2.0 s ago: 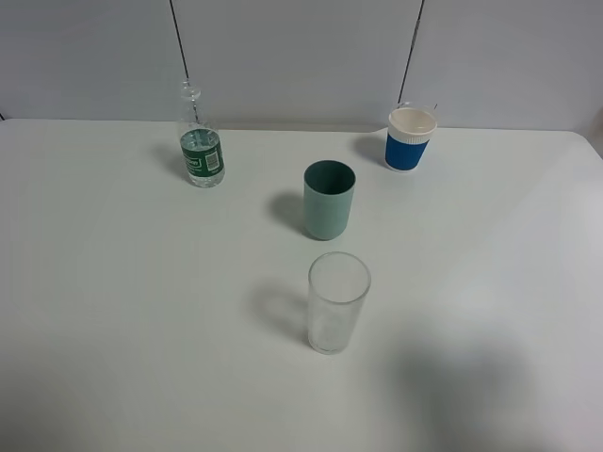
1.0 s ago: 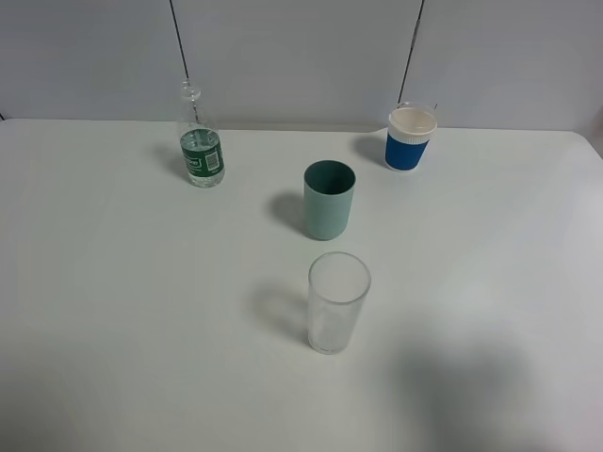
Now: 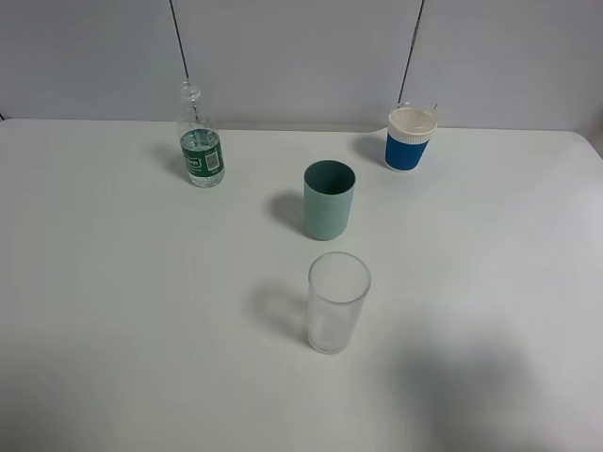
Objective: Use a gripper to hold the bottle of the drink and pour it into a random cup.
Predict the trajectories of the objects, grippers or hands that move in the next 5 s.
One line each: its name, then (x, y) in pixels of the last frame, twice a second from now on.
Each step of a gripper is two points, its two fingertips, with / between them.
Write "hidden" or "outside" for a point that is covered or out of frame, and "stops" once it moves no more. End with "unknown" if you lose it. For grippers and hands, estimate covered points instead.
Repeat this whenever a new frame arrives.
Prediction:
black two-finger gripper: outside outside outside outside outside outside outside (48, 167)/(15, 149) (101, 172)/(65, 149) (134, 174)/(102, 151) (165, 173)/(131, 146)

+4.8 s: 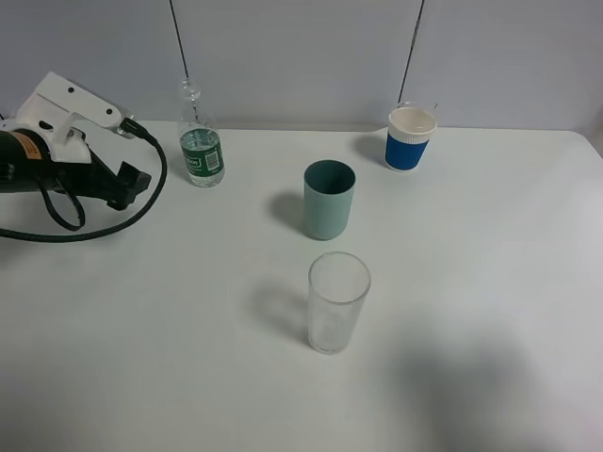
clear plastic bottle with green label: (200, 140) (200, 140) (200, 140) (200, 140) (200, 140) (201, 140) (202, 139) (205, 118) (218, 109) (236, 113) (247, 117)
black two-finger gripper: (151, 176)/(117, 151) (181, 169)/(146, 141) (200, 161)/(166, 134) (217, 157)/(183, 129) (231, 152)/(195, 126) (233, 147)/(203, 127) (230, 145)/(205, 129) (231, 127)/(207, 111) (240, 121)/(217, 100) (254, 126)/(229, 101) (262, 133)/(239, 102)

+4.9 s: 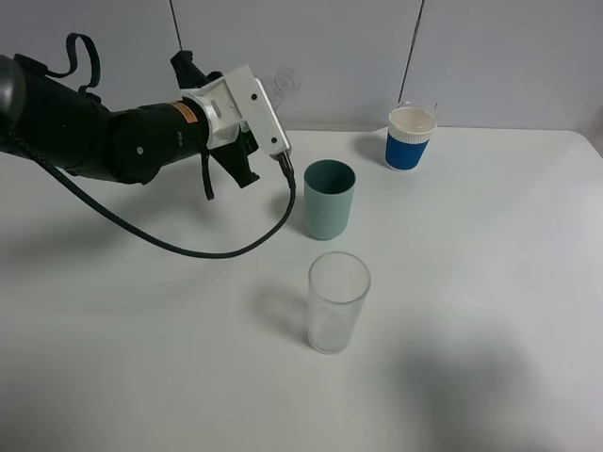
clear plastic bottle with green label: (249, 116) (243, 121) (238, 127) (244, 132) (258, 136) (263, 137) (261, 137) (264, 132) (267, 123) stops
black two-finger gripper: (264, 131)/(239, 102) (256, 139)/(238, 104) (247, 147)/(237, 107) (251, 153)/(246, 111) (264, 157)/(261, 114) (266, 159)/(267, 116) (263, 159)/(269, 116) (265, 153)/(272, 110) (268, 144)/(276, 102) stops

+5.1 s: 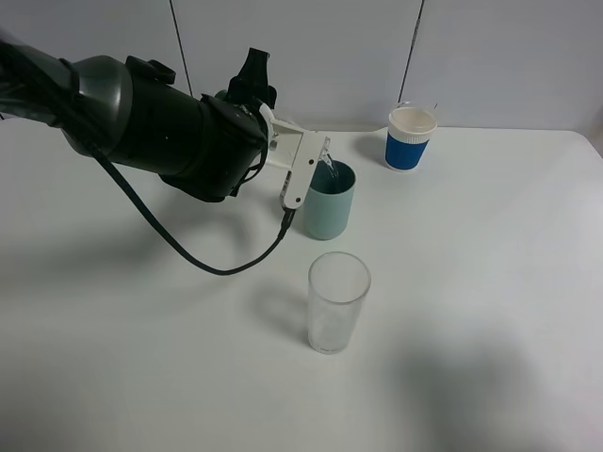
clear plastic bottle with green label: (266, 121) (262, 119) (259, 116) (257, 114) (256, 114) (255, 113) (254, 113) (253, 112) (253, 111) (251, 108) (250, 105)
black two-finger gripper: (263, 142)/(278, 102) (260, 139)/(275, 99) (256, 136)/(272, 97) (254, 134)/(270, 95) (252, 134)/(270, 95) (251, 133)/(270, 94) (249, 132)/(270, 94) (248, 132)/(270, 94) (247, 130)/(271, 93) (245, 126)/(272, 92) (244, 124)/(273, 91)

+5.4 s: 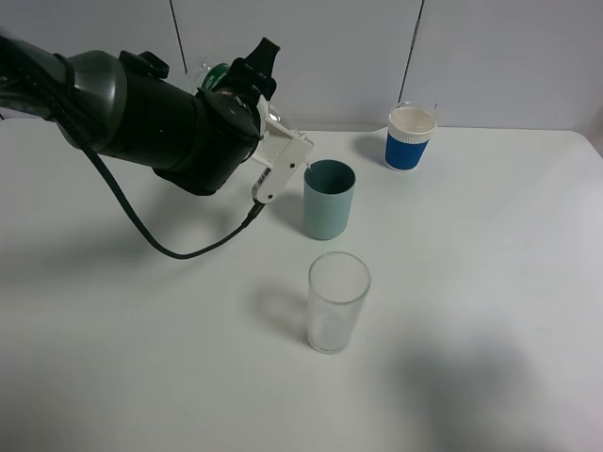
clear plastic bottle with green label: (249, 104) (257, 106) (268, 108) (273, 101) (258, 85) (227, 91) (197, 97) (173, 106) (181, 131) (185, 151) (187, 159)
black two-finger gripper: (243, 122)/(273, 90) (252, 125)/(276, 88) (267, 129)/(279, 87) (281, 123)/(269, 84) (274, 108)/(247, 77) (251, 110)/(220, 83) (228, 112)/(194, 90) (209, 118)/(173, 99) (213, 144)/(180, 122) (215, 161)/(185, 140) (217, 168)/(187, 147)

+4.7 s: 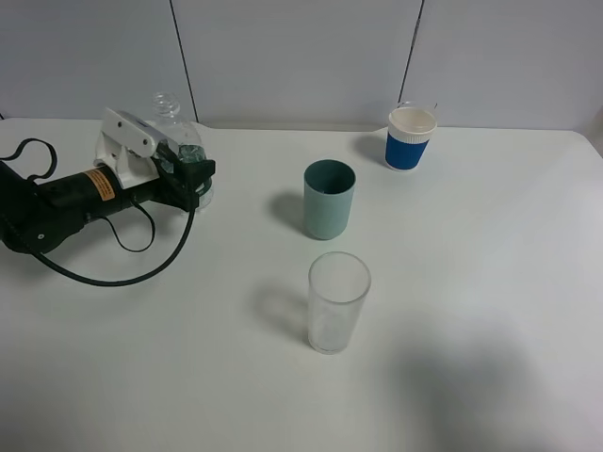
clear plastic bottle with green label: (185, 156) (188, 160) (189, 167) (190, 170) (188, 172) stops
black two-finger gripper: (215, 165)/(186, 144) (218, 170)/(188, 148) (218, 179)/(190, 157) (219, 183)/(190, 161) (220, 179)/(183, 155) (197, 177)/(146, 154) (154, 179)/(92, 159) outside outside outside outside

